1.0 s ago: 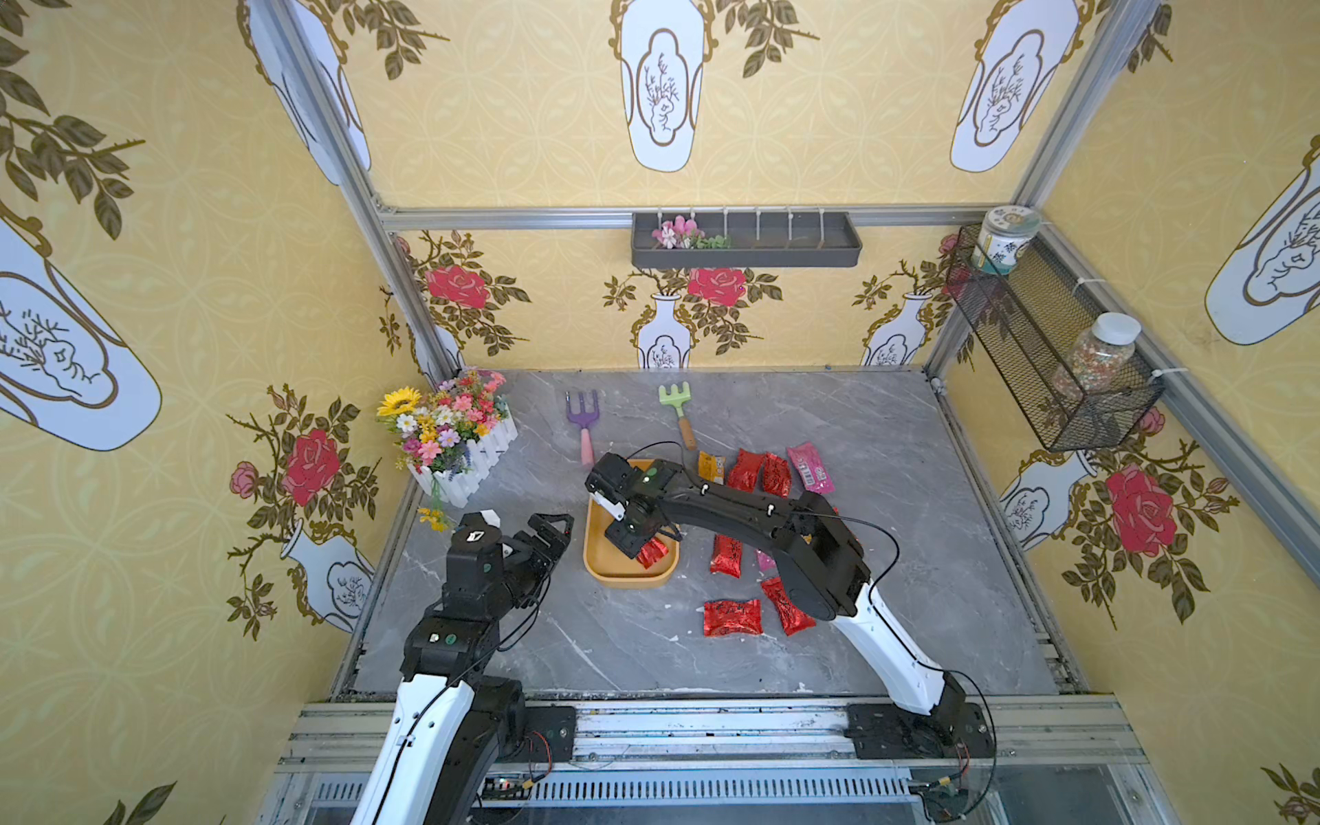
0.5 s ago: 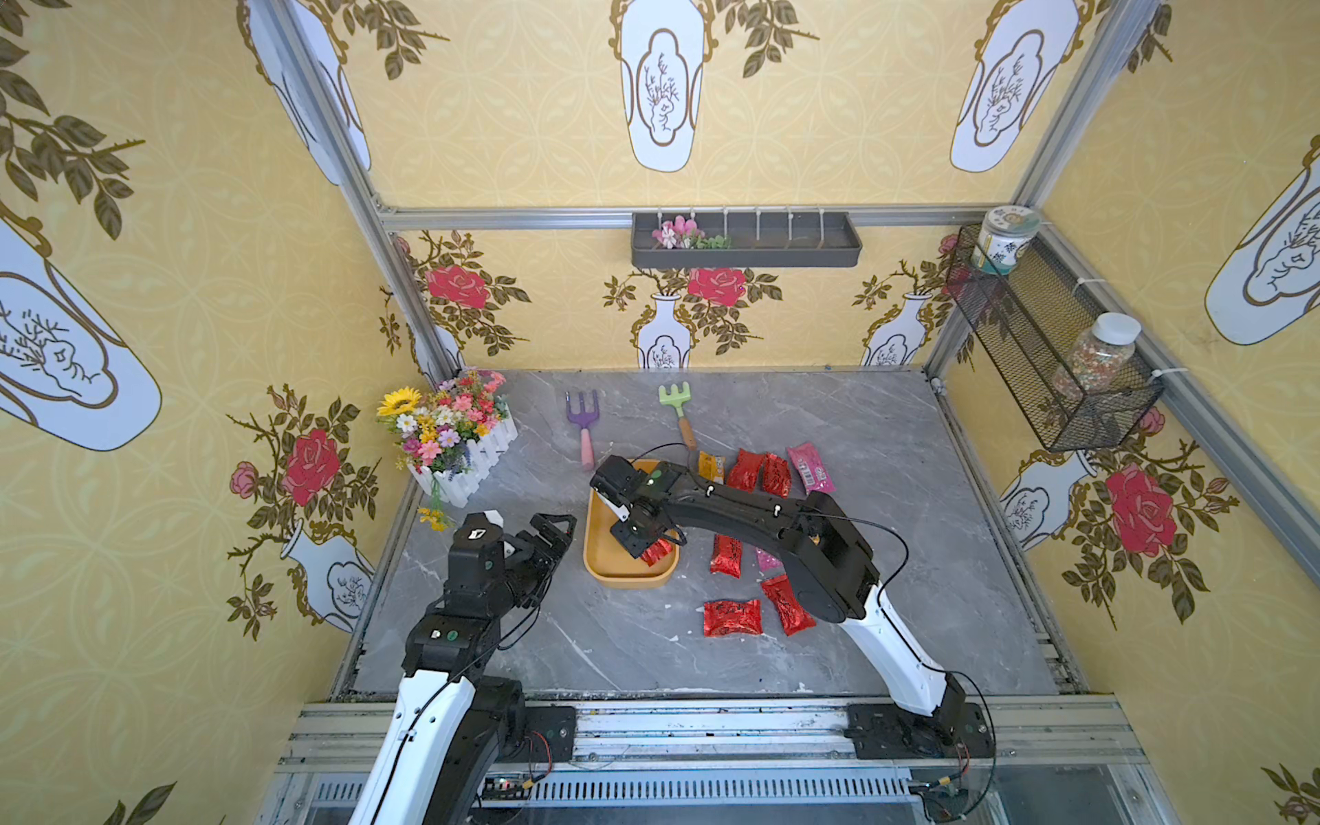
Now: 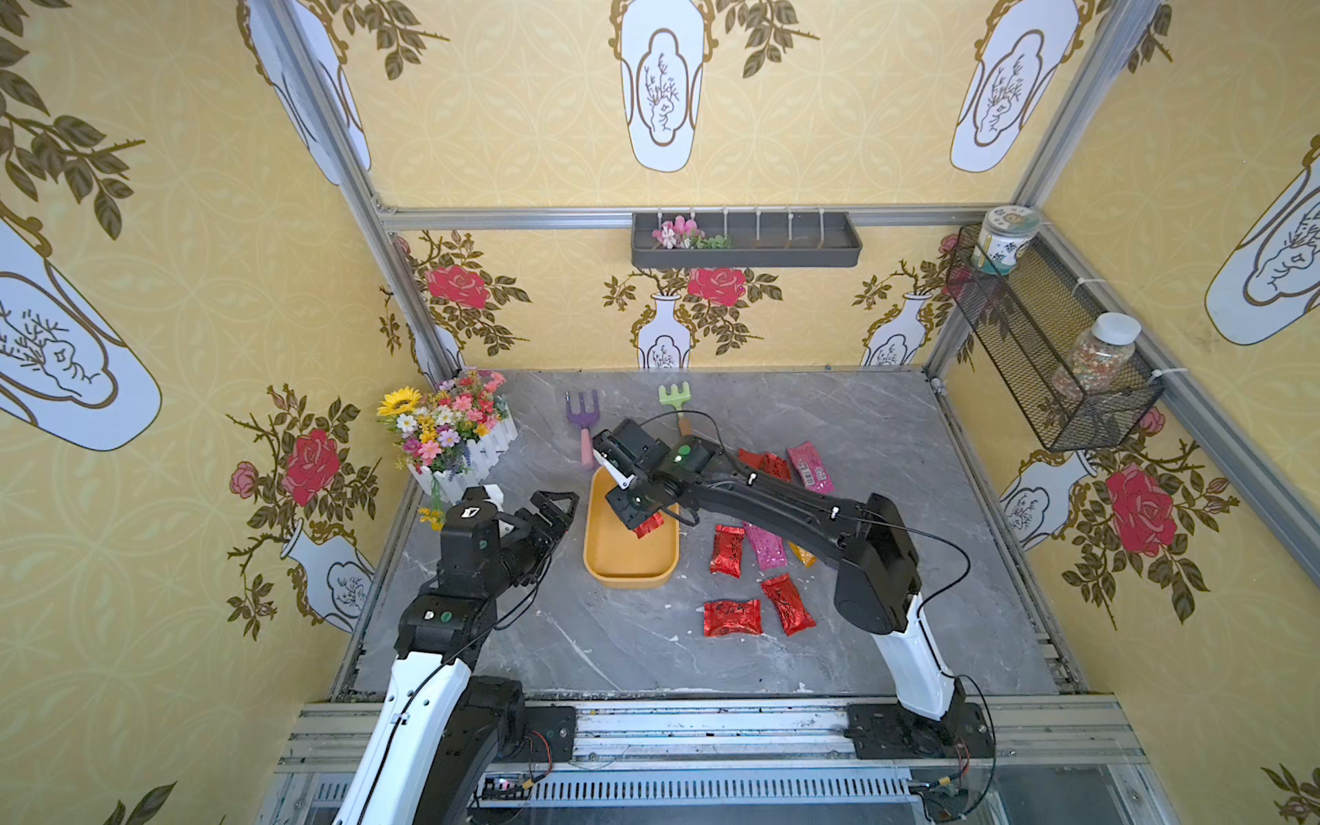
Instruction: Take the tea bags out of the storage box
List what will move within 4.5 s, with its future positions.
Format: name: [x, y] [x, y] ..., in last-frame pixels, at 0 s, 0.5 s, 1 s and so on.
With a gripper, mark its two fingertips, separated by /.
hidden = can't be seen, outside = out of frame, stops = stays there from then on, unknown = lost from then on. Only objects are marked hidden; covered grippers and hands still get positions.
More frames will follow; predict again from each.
red tea bag: [646, 520] [736, 544] [821, 594] [831, 600] [833, 589] stops
robot's left gripper: [552, 537]/[576, 497] [635, 538]/[669, 509] [684, 526]/[720, 501] [687, 524]/[724, 501] [680, 517]/[717, 495] [626, 458]/[671, 439] [487, 457]/[538, 431] [464, 540]/[515, 513] [472, 520]/[524, 500] [472, 508]/[524, 489]
robot's right gripper: [619, 509]/[638, 494] [710, 522]/[732, 511] [798, 567]/[825, 565] [817, 580]/[845, 583] [816, 575]/[850, 581] [801, 491]/[857, 501] [813, 411]/[871, 413] [867, 491]/[921, 496] [853, 513]/[905, 519] [856, 502]/[907, 509]

